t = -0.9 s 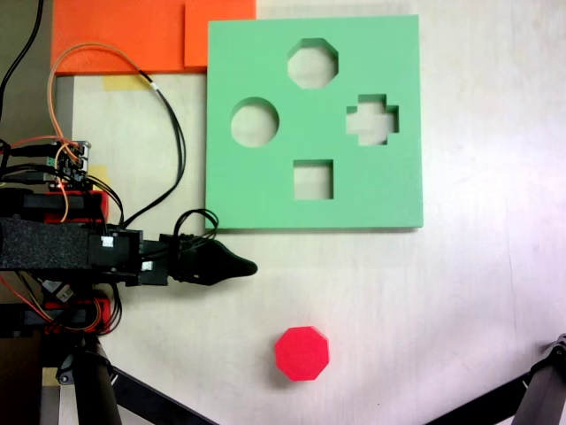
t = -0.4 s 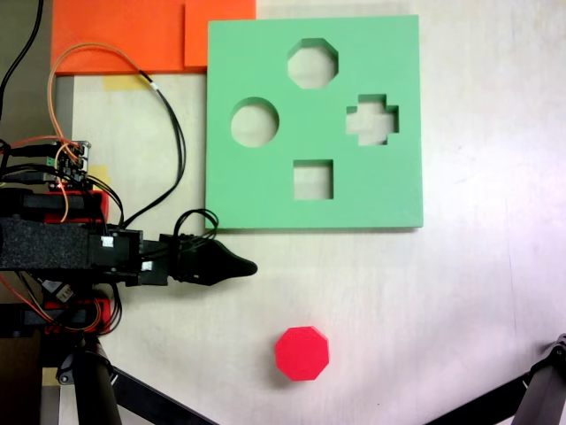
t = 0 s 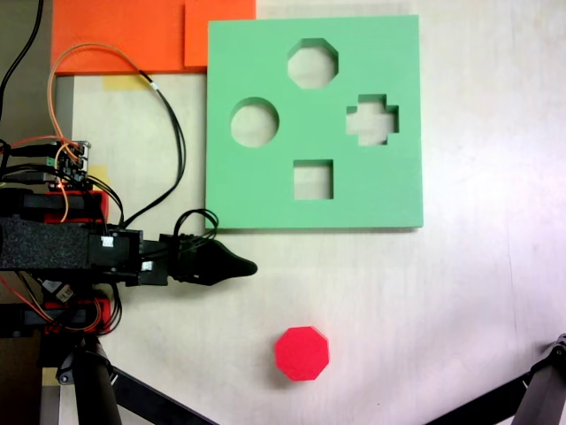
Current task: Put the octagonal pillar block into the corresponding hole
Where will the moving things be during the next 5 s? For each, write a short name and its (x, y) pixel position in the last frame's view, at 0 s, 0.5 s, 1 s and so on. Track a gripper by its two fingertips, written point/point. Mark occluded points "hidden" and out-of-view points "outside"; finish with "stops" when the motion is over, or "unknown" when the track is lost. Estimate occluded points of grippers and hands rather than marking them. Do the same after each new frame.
red octagonal pillar block: (302, 353) (302, 353) (302, 353) (302, 353) (302, 353) (301, 353) (300, 352) (285, 264) (275, 177) (291, 104) (309, 60)
black robot gripper: (254, 267)/(257, 268) (236, 272)/(238, 321) (272, 288)/(271, 334) (291, 321)/(277, 404) (300, 326)/(291, 404) (305, 328)/(298, 397) (304, 328)/(296, 379) (284, 234)/(274, 288) (271, 144)/(259, 200) (288, 75)/(274, 129) (303, 34)/(291, 87)

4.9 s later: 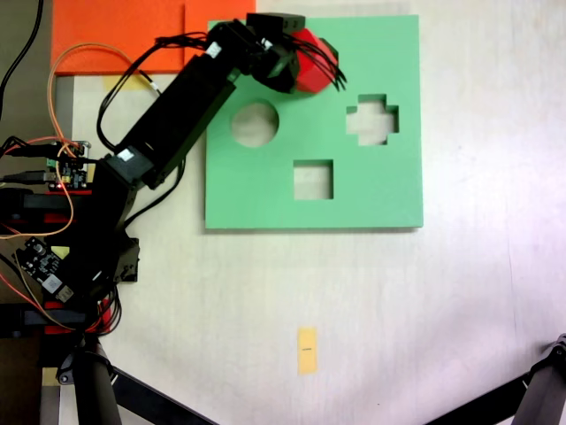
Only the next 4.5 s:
black robot gripper: (303, 35)/(290, 88) (303, 31)/(295, 84) (303, 27)/(298, 81) (302, 27)/(296, 81) (302, 28)/(297, 83) (310, 31)/(305, 104) (291, 97)/(296, 167) (273, 179)/(288, 238) (280, 251)/(294, 280) (256, 261)/(260, 262)

